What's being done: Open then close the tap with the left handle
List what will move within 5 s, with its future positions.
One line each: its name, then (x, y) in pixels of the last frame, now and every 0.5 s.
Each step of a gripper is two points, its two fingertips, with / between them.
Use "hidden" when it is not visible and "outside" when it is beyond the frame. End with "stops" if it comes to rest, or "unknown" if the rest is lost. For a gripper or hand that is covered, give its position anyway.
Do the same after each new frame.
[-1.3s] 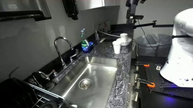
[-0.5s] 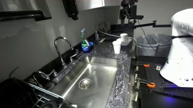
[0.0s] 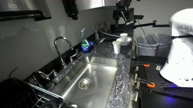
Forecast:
gripper: (117, 27)/(126, 29) (113, 28)/(123, 30) (97, 35)/(110, 40) (88, 40)/(100, 47) (86, 40)/(99, 47) (77, 48)/(87, 56) (65, 50)/(74, 59) (54, 59)/(63, 68) (54, 59)/(64, 68) (51, 62)/(59, 71) (46, 66)/(55, 74)

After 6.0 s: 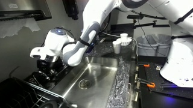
gripper: (41, 73)/(46, 77) (42, 74)/(44, 76) (42, 74)/(45, 76) (45, 74)/(48, 76) (46, 74)/(49, 76) (46, 74)/(49, 76) (46, 74)/(49, 76) (45, 74)/(48, 76) (39, 70)/(42, 72) (33, 61)/(35, 64) (34, 66)/(37, 69)

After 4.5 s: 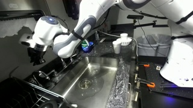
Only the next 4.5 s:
gripper: (32, 62)/(35, 64) (34, 66)/(37, 69) (48, 65)/(51, 67) (57, 70)/(61, 71) (63, 73)/(68, 74) (72, 69)/(77, 68) (78, 64)/(82, 63) (78, 63)/(82, 62) (79, 65)/(83, 64) (89, 68)/(92, 66)

